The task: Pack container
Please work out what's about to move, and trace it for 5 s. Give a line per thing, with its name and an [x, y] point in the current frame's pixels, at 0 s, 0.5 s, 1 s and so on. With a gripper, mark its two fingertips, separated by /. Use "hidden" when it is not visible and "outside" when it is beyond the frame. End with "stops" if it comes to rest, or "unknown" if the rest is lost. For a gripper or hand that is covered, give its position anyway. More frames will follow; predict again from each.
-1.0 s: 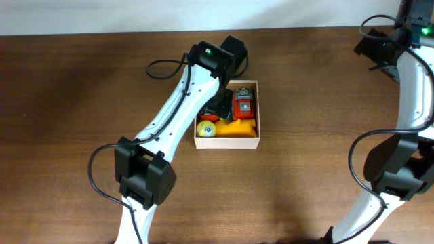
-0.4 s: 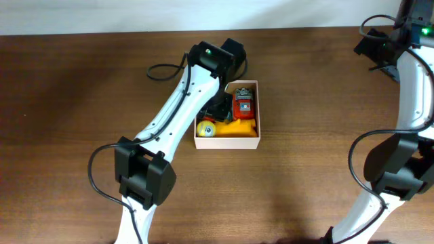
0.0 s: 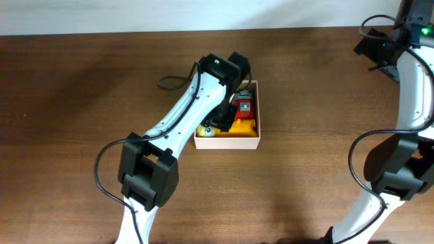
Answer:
robot's left gripper: [206, 127]/[221, 132] [205, 133]/[219, 138] [206, 126]/[221, 131] [197, 102]/[217, 106] [127, 80]/[161, 77] [111, 82]/[145, 76] [92, 18]/[131, 8] [75, 60]/[119, 53] [97, 137]/[135, 132] [104, 158]/[140, 153] [106, 159]/[142, 155]

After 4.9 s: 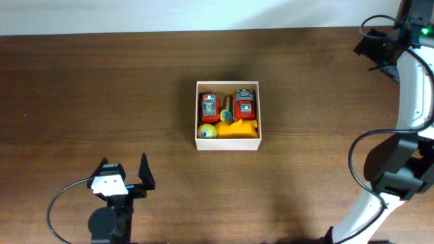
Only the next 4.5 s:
robot's right gripper: [362, 50]/[390, 70] [362, 50]/[390, 70] [362, 50]/[390, 70] [347, 41]/[377, 59] [346, 27]/[391, 41] [330, 97]/[368, 102] [313, 138]/[349, 137] [302, 147]/[337, 144] [299, 150]/[333, 147] [299, 150]/[333, 147]

